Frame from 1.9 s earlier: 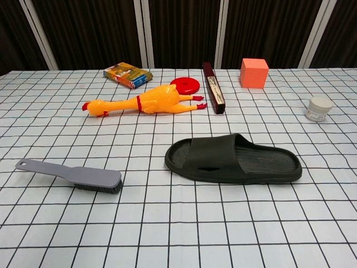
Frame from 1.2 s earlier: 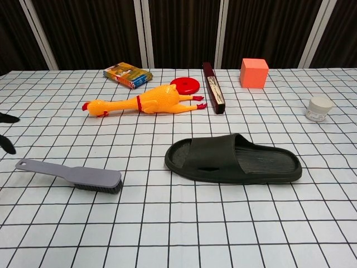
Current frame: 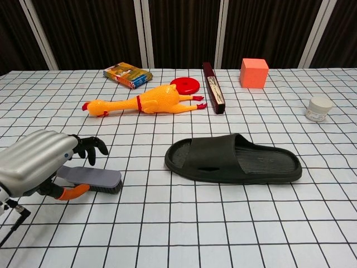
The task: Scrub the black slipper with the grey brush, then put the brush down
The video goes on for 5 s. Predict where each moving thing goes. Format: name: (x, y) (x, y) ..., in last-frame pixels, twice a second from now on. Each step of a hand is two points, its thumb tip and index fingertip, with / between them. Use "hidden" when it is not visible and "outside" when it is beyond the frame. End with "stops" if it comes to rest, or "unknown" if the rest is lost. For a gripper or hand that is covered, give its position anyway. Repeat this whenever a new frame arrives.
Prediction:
grey brush: (74, 176) (75, 173) (74, 173) (73, 177) (69, 181) (67, 183) (71, 166) (99, 135) (134, 122) (145, 128) (147, 132)
left robot hand: (89, 186)/(107, 154) (94, 184)/(110, 157) (98, 186)/(114, 159) (101, 188)/(114, 163) (101, 191)/(111, 170) (100, 192)/(109, 171) (107, 174)/(114, 153) (133, 142)/(140, 122) (168, 130)/(174, 111) (180, 136)/(186, 118) (182, 140)/(188, 122)
right robot hand: outside outside outside outside outside outside outside (356, 187)/(312, 152) (267, 186)/(229, 164) (242, 181)/(207, 159) (239, 187)/(207, 167)

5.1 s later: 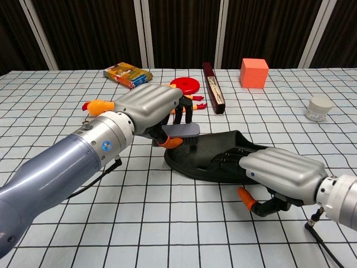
grey brush: (147, 133) (162, 141) (183, 145) (192, 143) (155, 138) (180, 141) (180, 141) (161, 133) (117, 133) (49, 151) (39, 165)
black slipper: (232, 159) (232, 160) (236, 160) (238, 161) (237, 162) (243, 166) stops
left robot hand: (182, 141)/(189, 123) (196, 150)/(202, 132) (216, 154)/(223, 135) (225, 152)/(231, 133) (189, 147)/(195, 130) (213, 150)/(218, 132) (213, 149)/(219, 131) (195, 142)/(201, 124) (150, 142)/(159, 125) (80, 162)/(92, 143) (69, 177)/(81, 159)
right robot hand: (240, 188)/(208, 169) (240, 190)/(207, 170) (245, 190)/(212, 169) (245, 192)/(210, 170) (243, 194)/(207, 172) (242, 193)/(206, 171) (242, 195)/(207, 173) (245, 193)/(208, 167) (248, 189)/(210, 158) outside outside

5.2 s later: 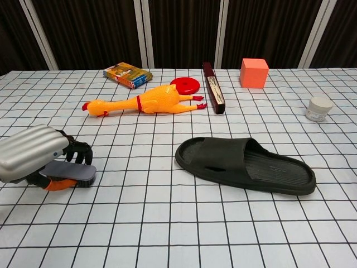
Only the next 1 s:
left robot hand: (76, 182)/(88, 164) (76, 186)/(106, 143) outside

